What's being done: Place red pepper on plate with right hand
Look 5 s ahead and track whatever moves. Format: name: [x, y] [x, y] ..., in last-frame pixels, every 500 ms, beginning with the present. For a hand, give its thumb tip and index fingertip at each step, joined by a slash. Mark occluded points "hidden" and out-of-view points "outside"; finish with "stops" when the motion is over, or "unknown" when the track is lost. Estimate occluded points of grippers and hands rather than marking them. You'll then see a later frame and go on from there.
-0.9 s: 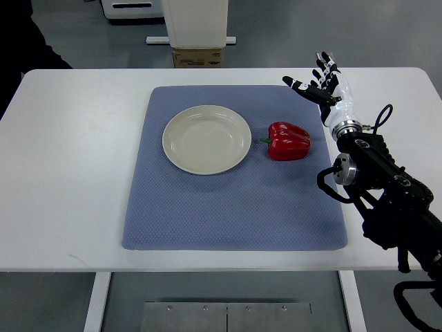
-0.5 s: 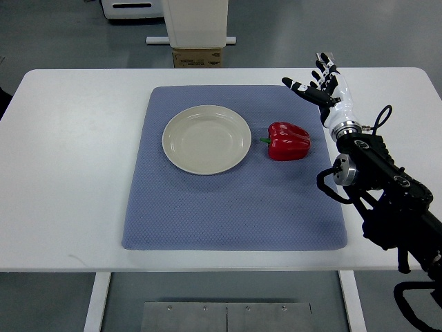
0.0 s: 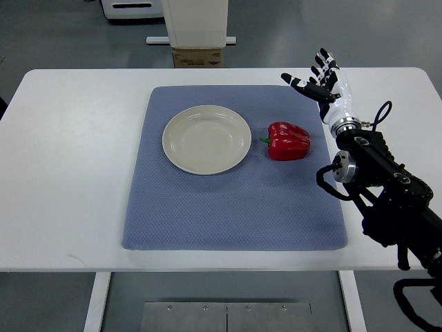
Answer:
five-fingered robot hand: [282, 75]/[322, 48] [282, 75]/[322, 48] [281, 74]/[322, 47] [277, 69]/[318, 41] [263, 68]/[300, 30] [247, 87]/[270, 33] [242, 111]/[247, 49] [249, 134]/[241, 72] [263, 151]/[247, 92] [276, 161]/[256, 104] [282, 164]/[261, 116]

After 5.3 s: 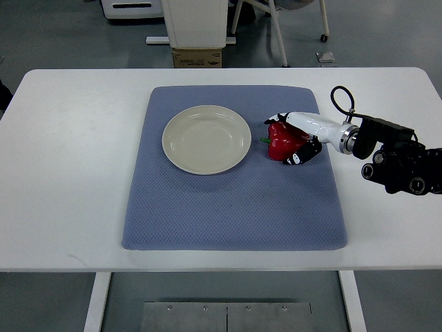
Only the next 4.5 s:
red bell pepper: [287, 141] [289, 137] [265, 107] [218, 111] [202, 126] [209, 135] [215, 139] stops
five-fingered robot hand: [283, 163]/[264, 122] [284, 157]/[269, 120] [259, 128]/[247, 88] [212, 132]/[199, 92] [195, 146]/[185, 106] [202, 155]/[190, 109] [203, 148]/[195, 93] [210, 115]/[221, 57] [248, 78]/[283, 37] [276, 60]/[318, 30]

